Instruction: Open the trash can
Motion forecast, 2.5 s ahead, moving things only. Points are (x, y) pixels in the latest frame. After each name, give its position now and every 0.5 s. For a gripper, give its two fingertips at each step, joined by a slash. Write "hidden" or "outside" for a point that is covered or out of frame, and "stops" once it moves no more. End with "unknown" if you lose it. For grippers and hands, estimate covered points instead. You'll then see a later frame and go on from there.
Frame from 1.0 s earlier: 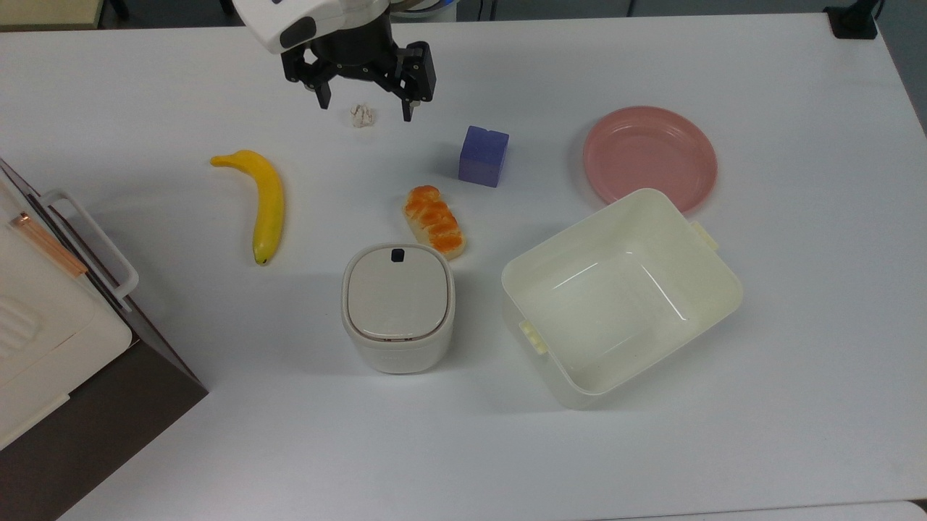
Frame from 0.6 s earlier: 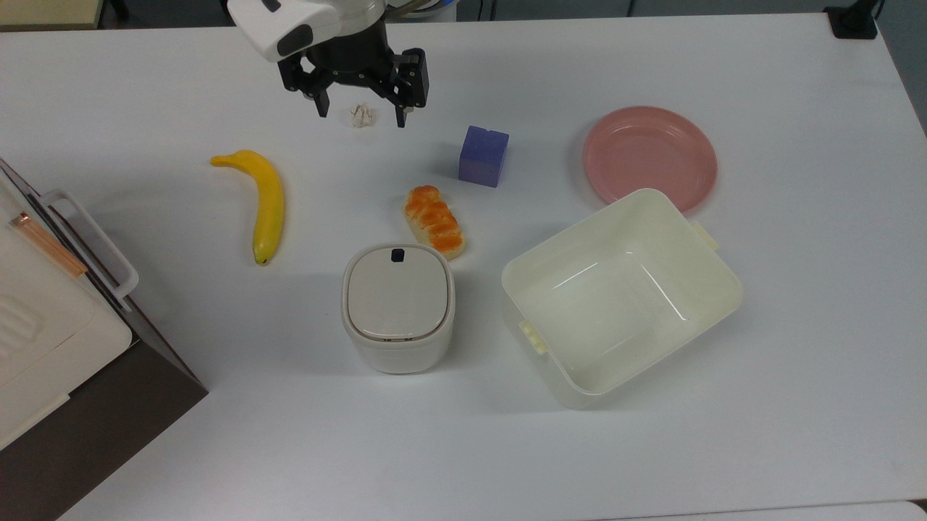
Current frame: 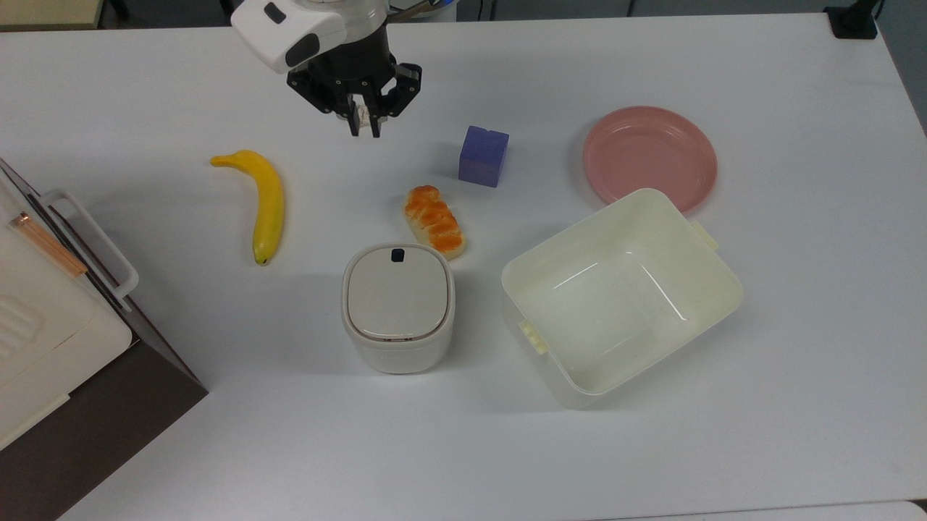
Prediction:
gripper: (358, 131)/(381, 132) (365, 199)/(365, 199) (375, 258)/(375, 258) (394, 267)/(394, 267) (365, 204)/(384, 204) (315, 127)/(392, 128)

